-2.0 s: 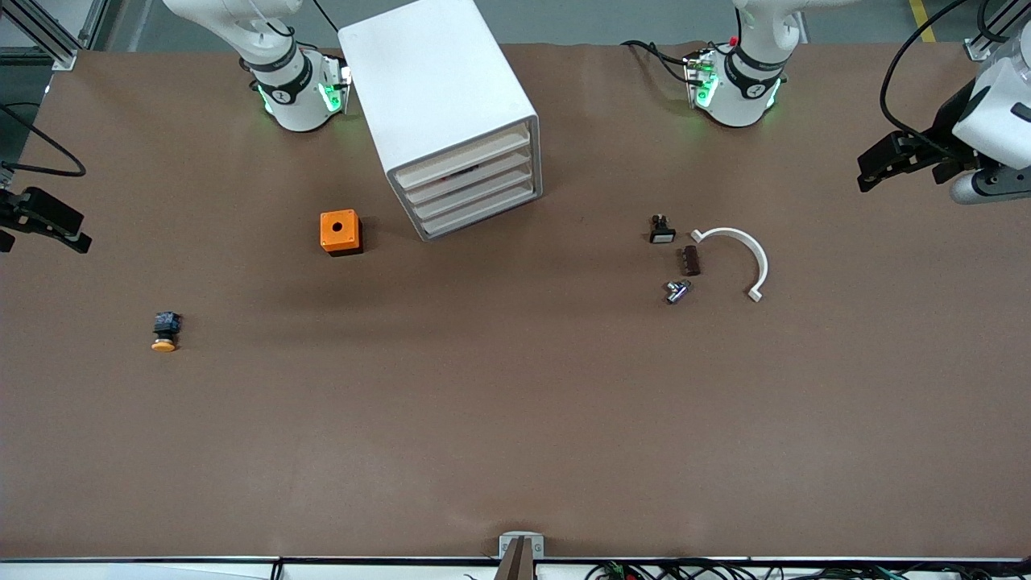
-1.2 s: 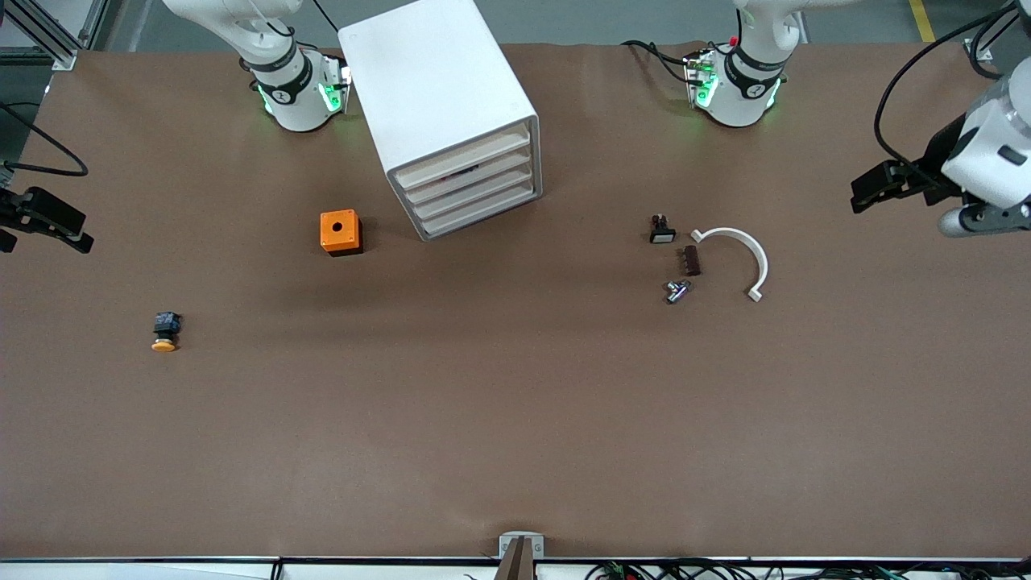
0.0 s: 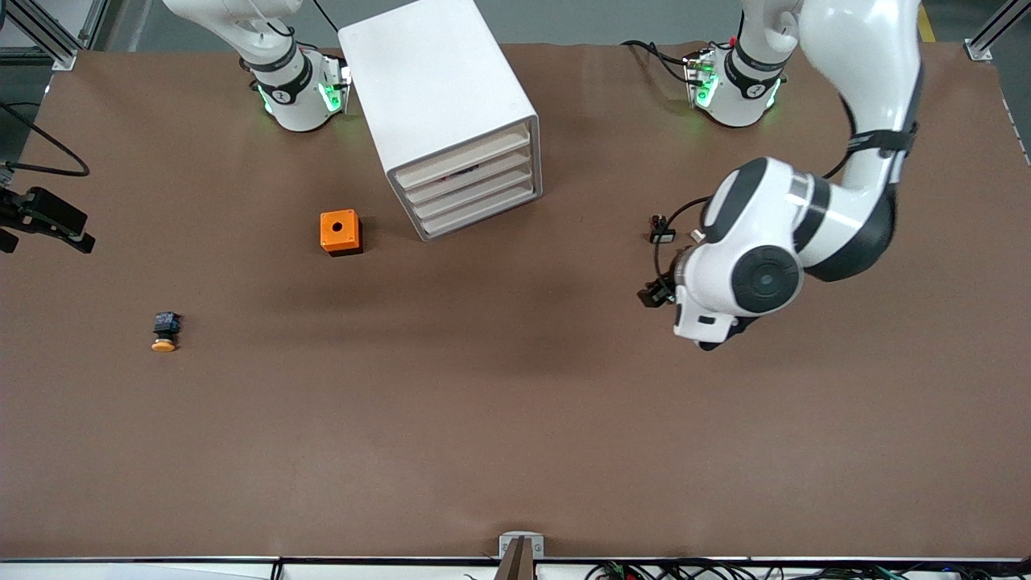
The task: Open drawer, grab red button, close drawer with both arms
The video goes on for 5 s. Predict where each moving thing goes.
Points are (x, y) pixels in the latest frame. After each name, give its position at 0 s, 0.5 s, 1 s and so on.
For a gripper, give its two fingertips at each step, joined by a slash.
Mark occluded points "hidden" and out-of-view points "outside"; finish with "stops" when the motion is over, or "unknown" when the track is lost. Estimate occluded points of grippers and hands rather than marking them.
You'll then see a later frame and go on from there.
white drawer: (451, 137) (451, 137) (451, 137) (451, 137) (451, 137) (451, 137) (451, 137) (454, 143) (464, 161) (473, 180) (481, 196)
robot's left gripper: (650, 287)/(691, 257) (591, 289)/(615, 247) (548, 280)/(560, 236) (522, 265)/(529, 221) (504, 248)/(505, 205) (501, 232)/(495, 193) (494, 205)/(487, 176) (485, 187)/(479, 162) (482, 174)/(480, 169) (500, 206)/(498, 201) (515, 232)/(513, 227)
robot's right gripper: (18, 246)/(89, 247) (17, 246)/(89, 247) (18, 246)/(90, 247) (17, 246)/(88, 247) (17, 246)/(88, 247) (16, 246)/(88, 247) (16, 246)/(88, 247) (16, 246)/(88, 247) (17, 246)/(88, 247) (19, 246)/(90, 247) (89, 248)/(155, 240)

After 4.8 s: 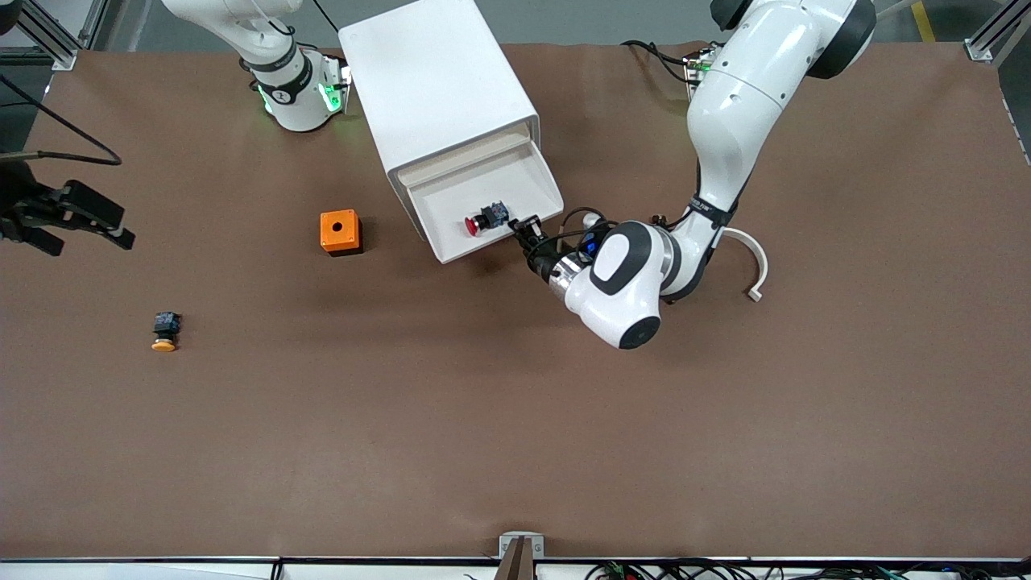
robot's left gripper: (512, 227)/(510, 222) (518, 242)/(515, 232) (536, 280)/(528, 243) (588, 330)/(585, 285) (631, 348)/(637, 300) (661, 364)/(675, 318) (685, 365)/(717, 329) (699, 359)/(744, 337) (710, 339)/(759, 325) (701, 326)/(751, 313) (704, 318)/(755, 305)
robot's right gripper: (63, 249)/(128, 243) (161, 233)/(222, 234) (222, 220)/(279, 236) (279, 204)/(333, 232) (351, 198)/(393, 234) (427, 203)/(458, 244) (443, 209)/(473, 248) (460, 207)/(489, 243) (469, 205)/(498, 241) (475, 206)/(504, 239) (486, 214)/(500, 229)

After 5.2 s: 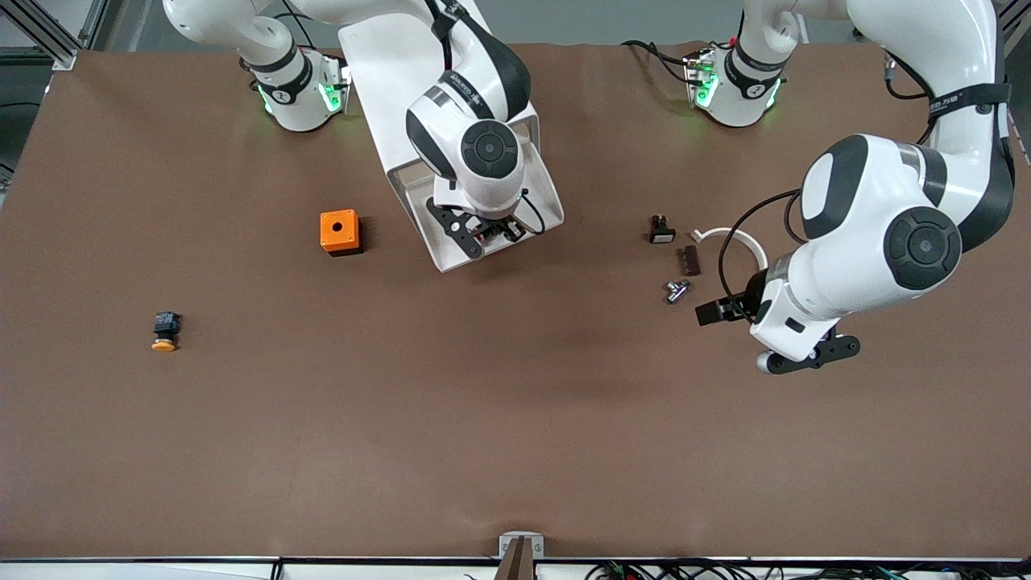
white drawer: (483, 203) (483, 203) (483, 203) (483, 203) (482, 199) (470, 174) (457, 149) (455, 144) stops
red push button: (488, 229) (485, 222) (414, 236) (304, 267) (219, 294) (183, 316) (191, 324) (200, 325) (208, 327) (214, 328) (216, 329)
robot's left gripper: (703, 318)/(754, 306) (677, 314)/(730, 307) (608, 312)/(660, 313) (544, 313)/(590, 315) (495, 262)/(539, 257) (486, 230)/(528, 225) (474, 205)/(515, 198) (471, 200)/(512, 193) (468, 195)/(509, 189) (485, 231)/(528, 220) (605, 322)/(652, 300)
robot's right gripper: (488, 213)/(501, 228) (480, 206)/(493, 221) (419, 215)/(435, 230) (303, 250)/(325, 259) (204, 273)/(228, 277) (176, 298)/(198, 300) (185, 309)/(206, 311) (190, 315)/(210, 316) (197, 320)/(215, 320) (203, 319)/(222, 319) (189, 316)/(230, 317)

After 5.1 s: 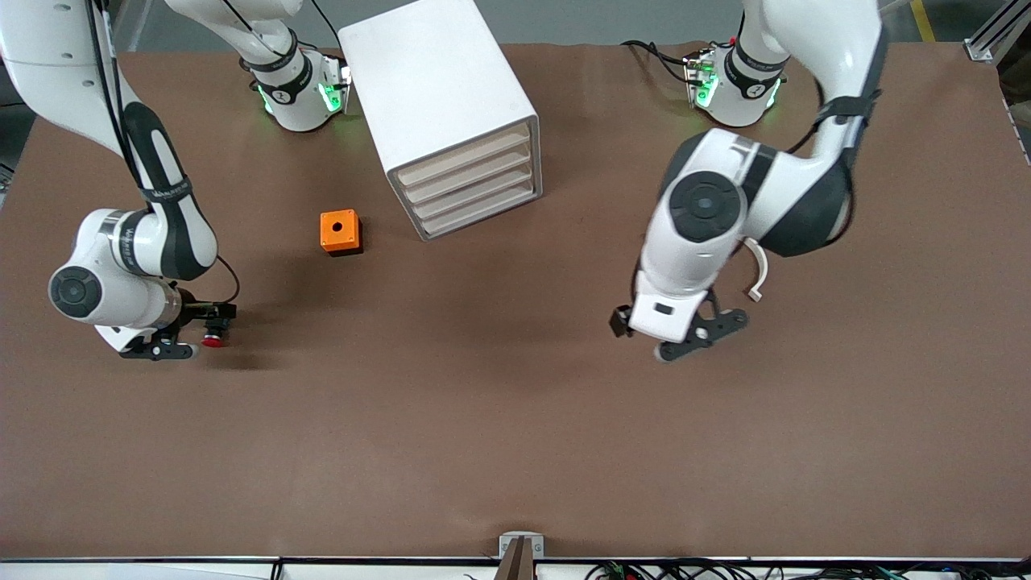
robot's left gripper: (633, 333)/(681, 311) (740, 334)/(796, 313) (846, 297)/(910, 284) (856, 290)/(921, 279) (872, 280)/(938, 270) (875, 272)/(941, 262) (874, 248)/(941, 238) (874, 217)/(942, 208) (870, 201)/(938, 193) stops
robot's right gripper: (184, 312)/(227, 312) (154, 293)/(202, 294) (110, 254)/(166, 254) (68, 219)/(130, 219) (44, 202)/(110, 203) (31, 197)/(99, 198) (34, 183)/(102, 184) stops

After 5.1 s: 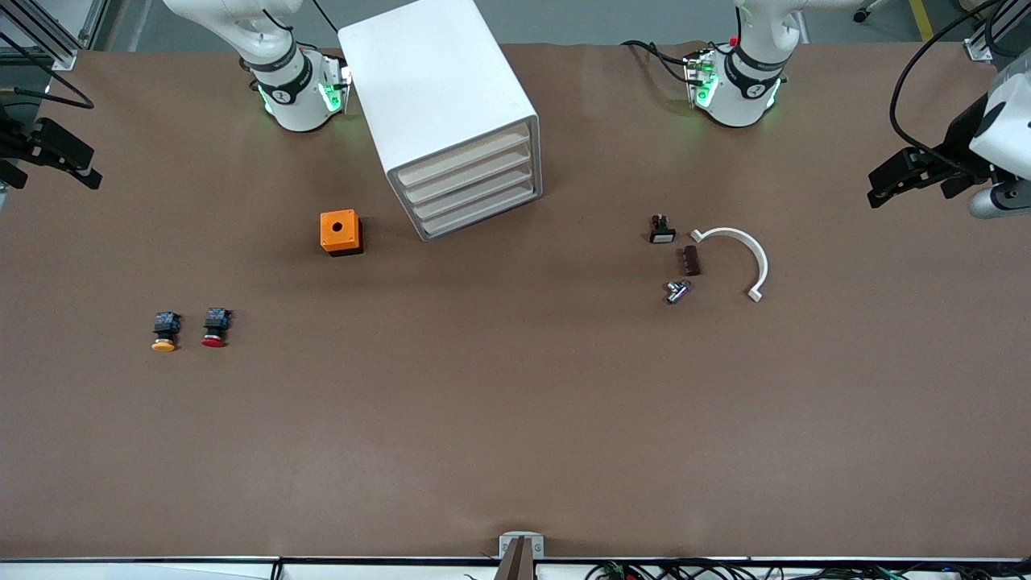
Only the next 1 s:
robot's right gripper: (28, 183)/(97, 183) (30, 191)/(99, 192) (22, 224)/(92, 225)

